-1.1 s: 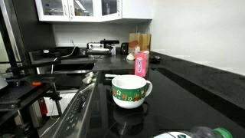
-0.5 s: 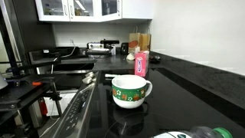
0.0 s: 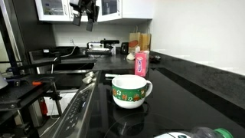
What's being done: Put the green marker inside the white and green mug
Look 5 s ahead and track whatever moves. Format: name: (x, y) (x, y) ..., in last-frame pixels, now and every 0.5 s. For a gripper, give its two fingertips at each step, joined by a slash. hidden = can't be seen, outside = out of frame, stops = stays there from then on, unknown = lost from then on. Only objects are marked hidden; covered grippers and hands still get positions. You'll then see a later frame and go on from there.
green and white marker: (115, 76) (115, 76) (115, 76) (115, 76) (117, 76) (119, 77) (131, 72) (131, 62) (121, 63) (124, 71) (129, 76)
gripper: (82, 33)/(92, 36) (101, 61)/(105, 58) (108, 71)/(111, 67) (113, 77)/(116, 73) (116, 79)/(118, 77) (120, 79)/(120, 78) (137, 71)/(138, 71) (134, 63)/(136, 63) (119, 66)/(122, 66) (126, 79)/(129, 78) (131, 80)/(140, 78)

